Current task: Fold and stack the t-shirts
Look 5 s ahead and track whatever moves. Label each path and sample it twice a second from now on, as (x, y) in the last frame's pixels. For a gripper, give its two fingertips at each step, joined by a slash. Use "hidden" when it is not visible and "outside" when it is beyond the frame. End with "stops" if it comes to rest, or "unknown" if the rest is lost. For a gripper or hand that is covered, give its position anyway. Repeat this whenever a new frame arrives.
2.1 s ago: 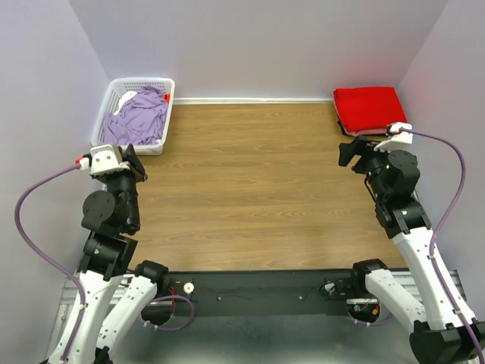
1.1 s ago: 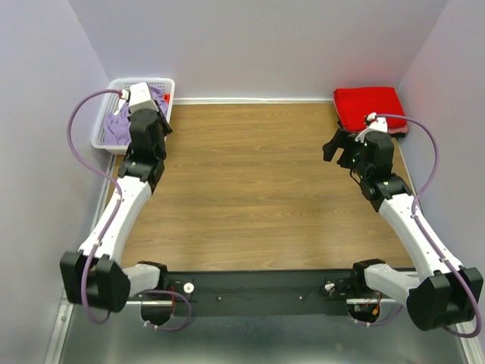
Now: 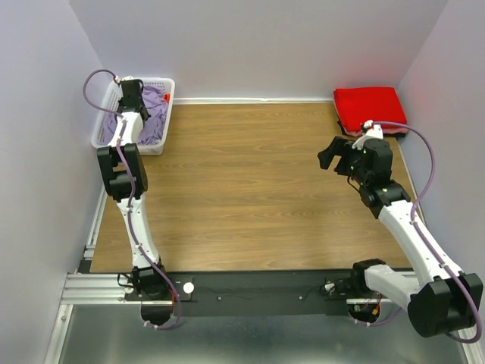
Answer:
purple t-shirt: (139, 119) (139, 119) (139, 119) (139, 119) (139, 119) (139, 119) (144, 118) (210, 120) (276, 157) (244, 196) (244, 196)
robot's left gripper: (136, 119)/(137, 118) (136, 117)/(136, 117) (131, 96)/(131, 96) (224, 76)/(224, 76) (151, 96)/(171, 94) (137, 118)/(154, 115) (149, 115)/(149, 115) (221, 69)/(221, 69) (226, 88)/(241, 93) (203, 156)/(221, 161) (221, 181)/(235, 186)
robot's right gripper: (320, 154)/(343, 158) (320, 154)/(343, 158) (320, 154)/(343, 158) (319, 154)/(341, 157) (317, 153)/(339, 155) (317, 155)/(339, 157) (317, 156)/(339, 158) (317, 156)/(340, 158) (319, 151)/(342, 153) (315, 169)/(337, 172) (292, 199)/(314, 200)

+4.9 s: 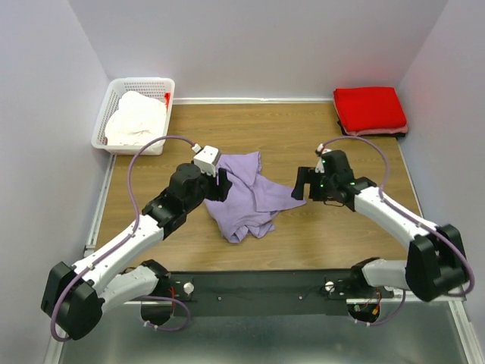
purple t-shirt: (244, 196) (244, 196) (244, 196) (246, 192) (248, 182) (248, 182) (247, 184) (247, 184) (247, 184) (244, 186) (236, 190)
robot's left gripper: (217, 177)/(232, 183) (231, 192)/(244, 197) (233, 192)/(247, 197) (235, 188)/(249, 192) (234, 190)/(247, 194) (250, 193)/(263, 198) (270, 184)/(282, 191) (274, 199)/(283, 207) (272, 195)/(279, 202) (257, 170)/(257, 170) (208, 143)/(208, 143)
robot's right gripper: (294, 194)/(316, 195) (293, 201)/(314, 202) (298, 199)/(300, 199) (294, 153)/(294, 153) (288, 109)/(288, 109) (288, 115)/(293, 116) (298, 129)/(323, 130) (324, 149)/(350, 154) (319, 158)/(344, 163) (312, 163)/(336, 167) (279, 201)/(299, 200)

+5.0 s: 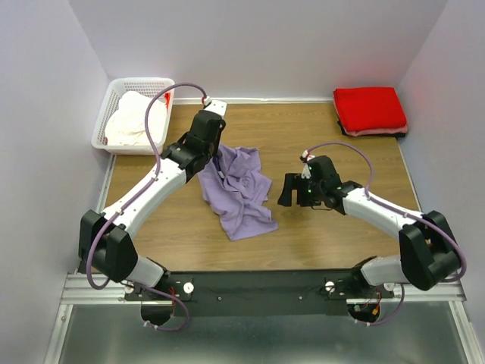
purple t-shirt: (236, 190) (234, 189) (227, 189) (243, 159) (246, 166) (249, 173) (251, 176) (251, 177) (251, 176) (253, 170) (254, 170)
robot's left gripper: (208, 143)/(208, 143) (190, 147)/(190, 147) (171, 152)/(171, 152) (155, 119)/(155, 119) (139, 93)/(139, 93) (174, 87)/(180, 87) (174, 127)/(185, 127) (183, 180)/(192, 179) (194, 176)/(201, 175) (193, 154)/(201, 152) (175, 192)/(183, 189)
robot's right gripper: (279, 201)/(299, 200) (261, 184)/(278, 184) (258, 185)/(258, 185) (345, 116)/(345, 116) (392, 98)/(392, 98) (350, 108)/(365, 110) (330, 144)/(354, 150) (319, 174)/(340, 181) (313, 176)/(333, 183) (318, 158)/(338, 167) (329, 170)/(350, 180)

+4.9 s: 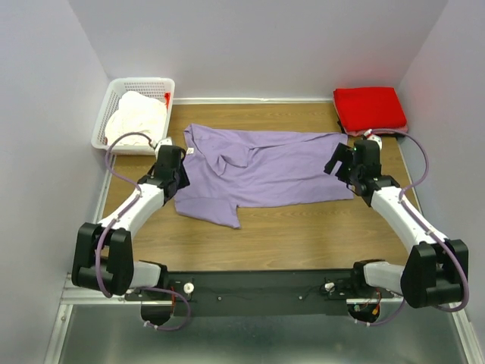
purple t-shirt: (254, 170) (254, 170) (254, 170) (256, 169) (264, 165) (268, 163) (268, 163) (268, 163) (268, 163) (268, 163) (262, 166)
robot's left gripper: (176, 182)/(184, 179) (172, 196)/(180, 193) (173, 204)/(181, 200) (182, 201)/(182, 201) (208, 137)/(208, 137) (196, 162)/(213, 159) (181, 156)/(193, 153) (197, 159)/(204, 158) (200, 160)/(207, 160) (208, 166)/(211, 166) (188, 171)/(188, 171)
robot's right gripper: (328, 166)/(349, 175) (330, 173)/(352, 183) (329, 174)/(350, 184) (328, 175)/(350, 185) (309, 183)/(329, 189) (278, 194)/(298, 193) (279, 192)/(300, 190) (282, 193)/(303, 191) stops

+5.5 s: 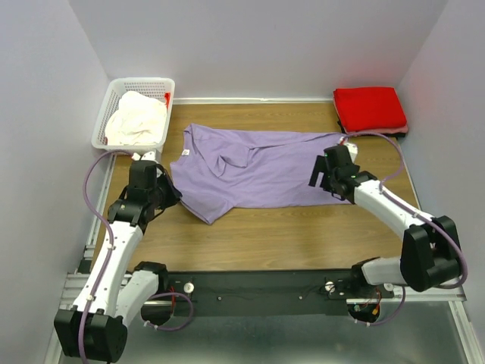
purple t-shirt: (256, 170) (256, 170) (256, 170) (256, 170) (256, 170) (256, 170) (256, 170) (256, 170) (257, 166) (256, 136) (242, 118)
robot's left gripper: (181, 194)/(181, 194) (183, 194)/(183, 194) (182, 195)/(182, 195) (182, 194)/(182, 194) (182, 194)/(182, 194) (182, 194)/(182, 194) (182, 192)/(182, 192) (182, 191)/(182, 191) (179, 187)/(179, 187) (147, 99)/(147, 99) (13, 61)/(13, 61)
robot's right gripper: (314, 181)/(338, 188) (341, 196)/(362, 209) (340, 197)/(352, 204) (343, 193)/(357, 202) (343, 194)/(356, 203) (343, 192)/(354, 200) (344, 198)/(356, 206) (347, 199)/(354, 203) (348, 199)/(348, 199) (364, 120)/(364, 120) (430, 93)/(430, 93)

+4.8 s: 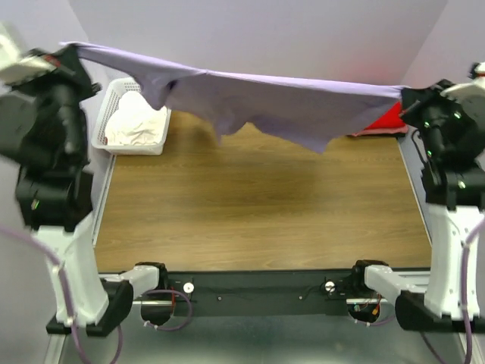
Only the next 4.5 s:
purple t-shirt: (254, 102) (227, 162) (254, 208) (263, 208) (268, 201) (270, 203) (271, 207) (272, 208) stops
robot's left gripper: (67, 45)/(67, 45) (1, 68)/(1, 68) (164, 86)/(164, 86) (197, 119)/(197, 119) (195, 122)/(195, 122) (194, 138)/(194, 138) (193, 145)/(193, 145) (197, 178)/(197, 178) (198, 174)/(198, 174) (200, 180)/(200, 180)
robot's right gripper: (405, 90)/(405, 90) (432, 97)/(432, 97) (362, 129)/(362, 129) (343, 147)/(343, 147) (346, 140)/(346, 140) (355, 141)/(355, 141) (358, 148)/(358, 148) (356, 163)/(356, 163) (362, 166)/(362, 166) (360, 164)/(369, 167)

